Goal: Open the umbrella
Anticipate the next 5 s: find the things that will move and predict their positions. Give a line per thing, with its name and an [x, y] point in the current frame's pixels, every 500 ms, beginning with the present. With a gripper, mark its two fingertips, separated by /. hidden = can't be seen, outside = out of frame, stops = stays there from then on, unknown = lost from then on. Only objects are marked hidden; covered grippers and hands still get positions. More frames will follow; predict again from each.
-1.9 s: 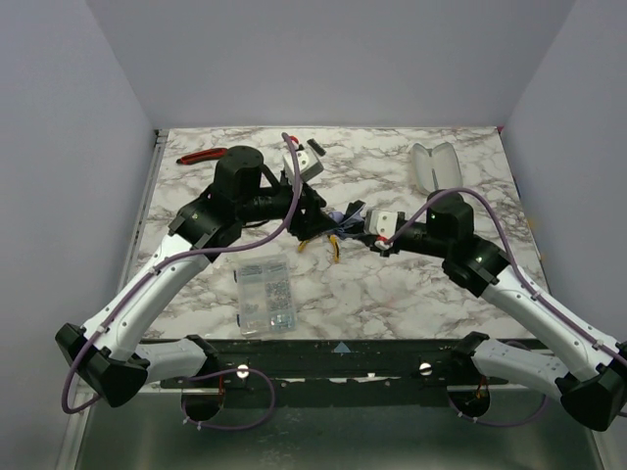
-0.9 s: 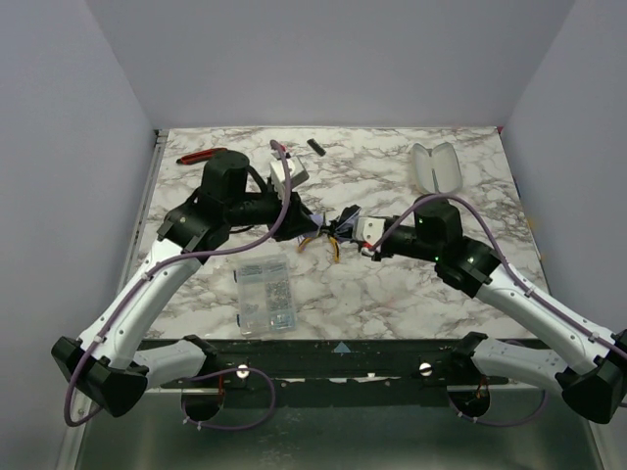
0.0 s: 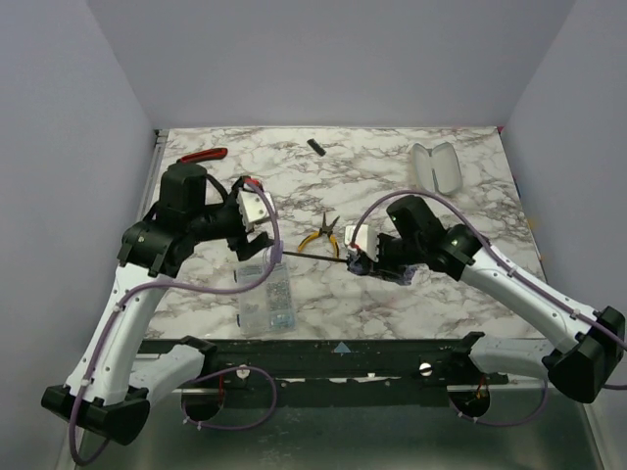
lavender and black folding umbrella: [358, 264] [360, 278] [362, 279] [362, 283] [360, 284] [358, 278] [349, 247] [335, 170] [339, 158] [340, 150] [348, 159]
robot's left gripper: [268, 207]/[278, 241] [304, 245]/[297, 276] [289, 254]/[286, 265] [249, 243]/[247, 252] [226, 241]/[225, 250] [240, 210]/[235, 236] [271, 205]/[272, 248] [282, 205]/[304, 238] [312, 197]/[333, 214] [331, 193]/[349, 203] [343, 208]/[345, 212]
robot's right gripper: [369, 270]/[370, 259] [363, 285]/[364, 276] [363, 286]/[364, 277] [370, 293]/[371, 284] [376, 296]/[376, 286] [376, 297]/[376, 288] [359, 264]/[363, 256] [338, 203]/[344, 200] [332, 179]/[338, 178] [329, 171]/[336, 170] [331, 165]/[352, 155]

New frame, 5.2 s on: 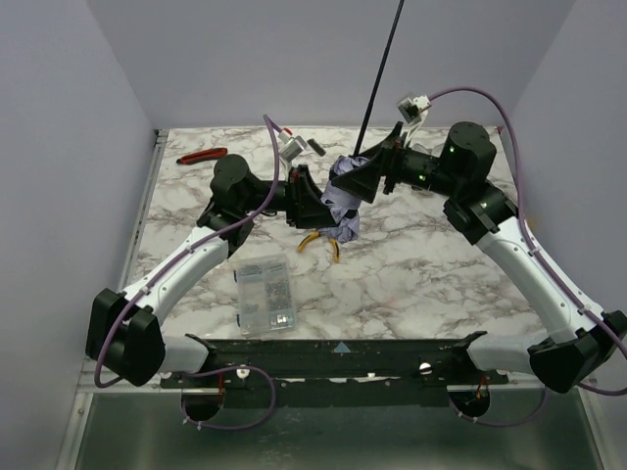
lavender and black folding umbrella: [352, 164] [353, 162] [357, 155] [378, 154] [383, 156] [386, 158] [382, 162] [377, 165] [377, 170] stops
robot's left gripper: [344, 214]/[344, 218] [343, 217]/[341, 221] [319, 179]/[331, 199] [329, 174]/[356, 205] [344, 188]/[354, 201] [347, 197]/[354, 205] [347, 194]/[353, 201] [329, 169]/[346, 193] [350, 186]/[358, 208] [354, 196]/[358, 207] [352, 196]/[353, 197]
robot's right gripper: [334, 178]/[348, 161] [332, 184]/[334, 177] [337, 166]/[342, 165] [354, 166]/[362, 169] [351, 168]/[360, 173] [345, 153]/[367, 161] [350, 153]/[354, 154] [355, 167]/[361, 169] [352, 171]/[357, 173] stops

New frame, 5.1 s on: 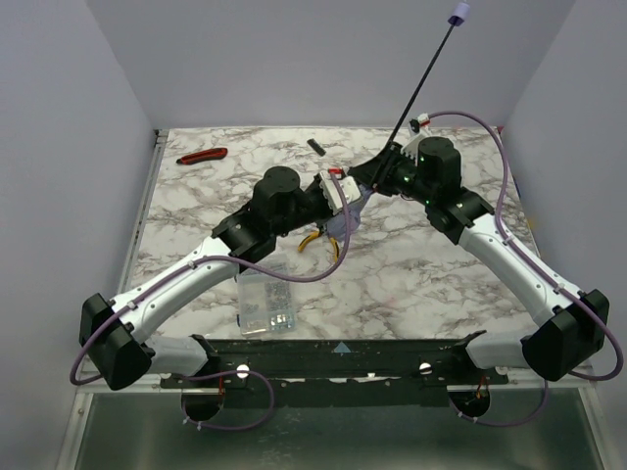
lavender and black folding umbrella: [375, 170] [369, 178] [360, 180] [354, 181] [349, 182] [347, 185] [323, 188] [302, 175] [299, 170] [307, 179] [314, 191]
robot's left gripper: [350, 194]/[350, 195] [319, 177]/[319, 178] [304, 178]/[320, 195] [321, 123]/[335, 147] [356, 144]/[363, 161] [368, 155]/[370, 160] [350, 154]/[351, 155] [305, 126]/[307, 128] [322, 138]/[323, 140] [334, 124]/[335, 126] [342, 141]/[343, 143]
robot's right gripper: [351, 172]/[356, 174] [347, 177]/[353, 178] [347, 173]/[352, 172] [338, 188]/[342, 183] [334, 199]/[337, 192] [333, 204]/[335, 197] [333, 200]/[344, 178] [364, 159]/[390, 140] [369, 171]/[391, 152] [349, 175]/[358, 158] [340, 171]/[342, 166]

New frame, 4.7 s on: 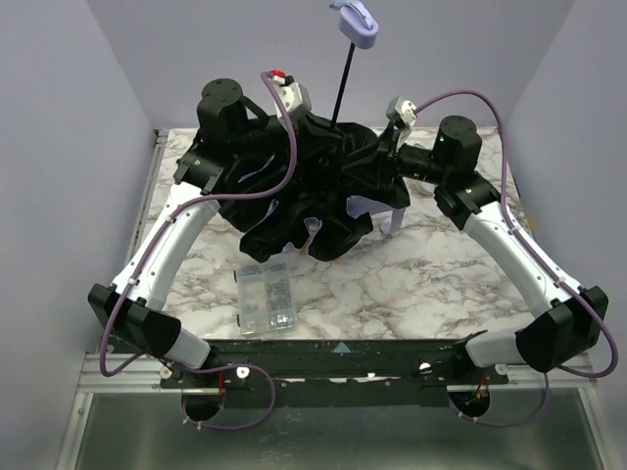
lavender and black folding umbrella: [312, 183] [316, 196] [327, 215] [330, 215] [333, 219] [338, 224] [339, 216] [341, 213] [340, 215] [339, 217] [332, 224]
robot's left gripper: [339, 132]/[340, 134] [343, 143]/[344, 145] [336, 127]/[337, 129] [338, 128]/[338, 130] [341, 130]/[341, 132] [345, 134]/[346, 138] [316, 131]/[329, 155] [317, 173]/[321, 181] [272, 191]/[280, 200] [284, 156]/[295, 176] [324, 177]/[324, 184]
robot's right gripper: [342, 168]/[347, 158] [332, 196]/[333, 192] [335, 229]/[336, 217] [337, 225]/[342, 204] [324, 168]/[335, 150] [319, 154]/[320, 152] [327, 147]/[328, 146] [331, 142]/[332, 140] [335, 139]/[336, 138] [331, 151]/[332, 149] [323, 162]/[324, 160]

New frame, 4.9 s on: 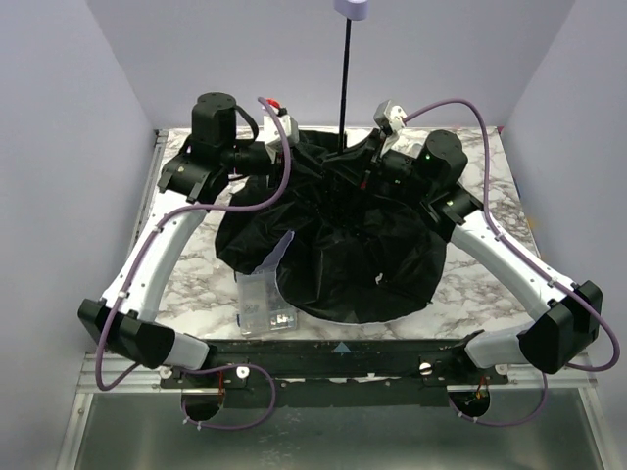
lavender and black folding umbrella: [333, 223] [324, 229] [323, 231] [324, 229] [322, 228] [326, 237] [329, 244] [325, 238] [329, 219] [332, 216] [323, 208]
robot's left gripper: [322, 168]/[323, 177] [334, 227]/[333, 232] [319, 210]/[319, 221] [317, 167]/[320, 170] [298, 150]/[308, 150] [295, 143]/[305, 146] [329, 157]/[332, 159] [325, 147]/[336, 148] [285, 110]/[300, 117] [311, 141]/[316, 150] [272, 144]/[279, 152]
robot's right gripper: [324, 160]/[325, 159] [318, 146]/[319, 144] [318, 145]/[319, 143] [320, 143]/[321, 141] [320, 148]/[320, 146] [319, 157]/[319, 155] [318, 162]/[318, 160] [319, 160]/[319, 158] [330, 138]/[330, 136] [331, 133]/[332, 132] [333, 132]/[334, 130]

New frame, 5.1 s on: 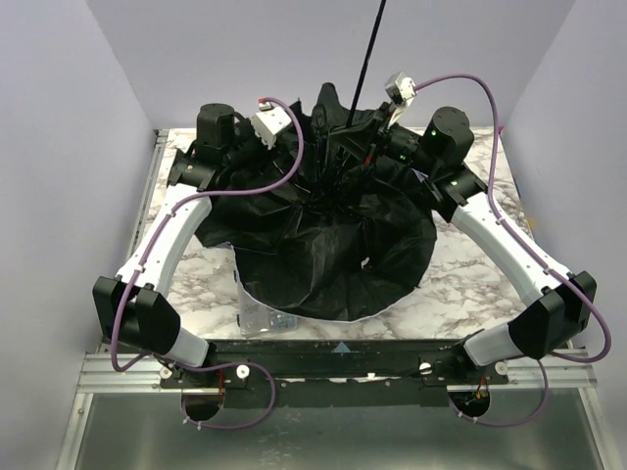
lavender and black folding umbrella: [320, 207] [324, 203] [312, 196] [307, 196] [308, 196] [316, 204] [320, 209] [325, 211] stops
robot's left gripper: [271, 144]/[278, 153] [295, 120]/[305, 141] [361, 174]/[361, 181] [360, 166]/[360, 170] [357, 165]/[357, 168] [372, 190]/[370, 197] [371, 203]/[365, 222] [368, 187]/[364, 215] [316, 166]/[320, 182] [288, 160]/[298, 179] [332, 134]/[339, 148]
robot's right gripper: [333, 132]/[334, 131] [335, 122]/[337, 121] [332, 116]/[333, 115] [330, 117]/[332, 116] [331, 119]/[333, 119] [332, 120]/[333, 120] [328, 127]/[330, 127] stops

